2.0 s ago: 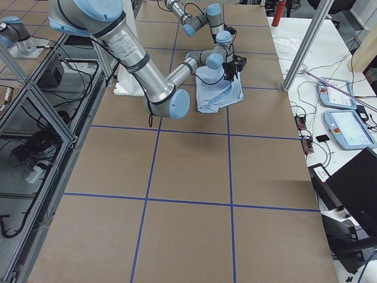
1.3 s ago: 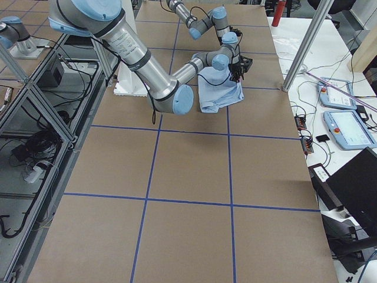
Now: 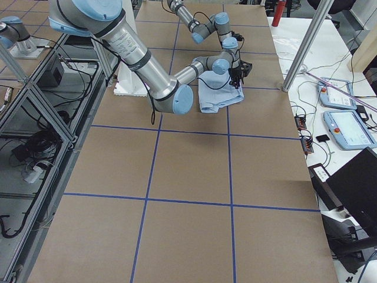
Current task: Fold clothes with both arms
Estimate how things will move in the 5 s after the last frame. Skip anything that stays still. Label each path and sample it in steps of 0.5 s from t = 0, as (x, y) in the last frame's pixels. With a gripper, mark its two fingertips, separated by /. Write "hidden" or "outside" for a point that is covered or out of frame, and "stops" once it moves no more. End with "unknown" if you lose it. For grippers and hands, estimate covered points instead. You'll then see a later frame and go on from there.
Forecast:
robot's left gripper: (231, 67)/(232, 67) (230, 64)/(235, 66) (234, 56)/(240, 59) (235, 50)/(241, 53) (236, 49)/(241, 51) (236, 49)/(241, 52) (237, 45)/(242, 48) (240, 28)/(244, 32) (239, 6)/(238, 11) outside/(232, 2) outside/(223, 4)
robot's right gripper: (238, 87)/(237, 88) (240, 82)/(235, 91) (233, 78)/(229, 88) (227, 80)/(227, 89) (232, 80)/(233, 89) (240, 83)/(241, 91) (253, 88)/(256, 98) (263, 100)/(267, 111) (260, 123)/(266, 137) (247, 151)/(251, 168) (225, 176)/(226, 195)

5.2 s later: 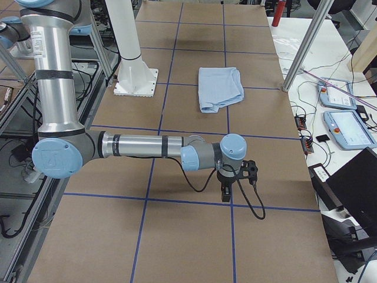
robot's left gripper: outside/(222, 4) outside/(219, 2) outside stops
robot's right gripper: (223, 178)/(224, 198) (222, 177)/(221, 198) (220, 180)/(218, 200) (214, 181)/(210, 201) (207, 175)/(202, 195) (205, 173)/(200, 193) (205, 172)/(200, 192) (205, 172)/(200, 192) (203, 174)/(198, 194) (202, 173)/(198, 193) (200, 173)/(198, 192)

